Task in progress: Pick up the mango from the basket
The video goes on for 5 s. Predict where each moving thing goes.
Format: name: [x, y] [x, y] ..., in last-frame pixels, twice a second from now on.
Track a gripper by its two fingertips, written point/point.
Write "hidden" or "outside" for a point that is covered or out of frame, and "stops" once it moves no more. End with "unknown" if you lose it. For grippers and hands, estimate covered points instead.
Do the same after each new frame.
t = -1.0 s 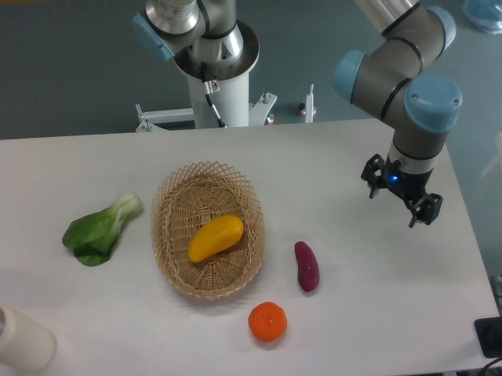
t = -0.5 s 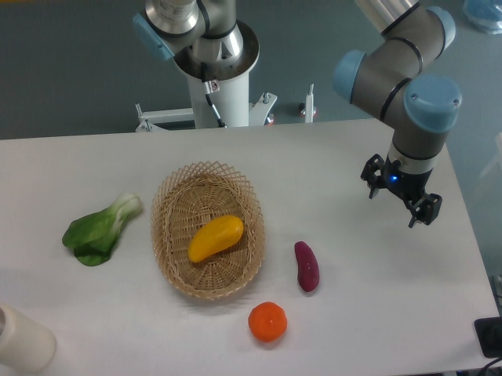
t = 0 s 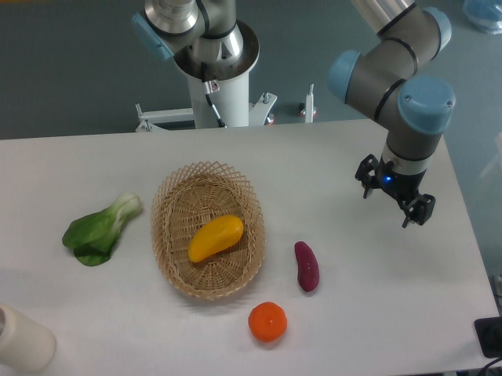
yellow mango: [215, 238] [215, 238] [215, 238] [215, 238] [215, 238] [215, 238] [214, 237] [213, 238] [227, 241] [270, 238] [318, 225]
gripper: [405, 223]/[369, 197] [379, 231]/[344, 204] [329, 252]/[293, 226] [278, 264]/[241, 240] [236, 263]/[204, 235] [226, 255]/[197, 228] [220, 248]/[192, 221] [210, 248]/[203, 242] [217, 250]/[209, 245] [265, 251]/[255, 246] [315, 233]/[305, 226]

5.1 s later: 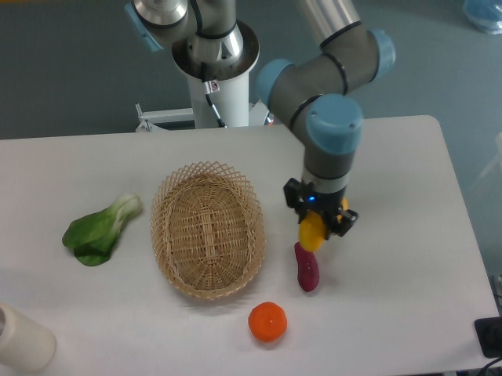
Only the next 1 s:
yellow mango: [323, 223] [365, 219] [385, 214]
gripper: [320, 231]/[310, 225] [362, 227]/[351, 221] [383, 224]/[371, 216]

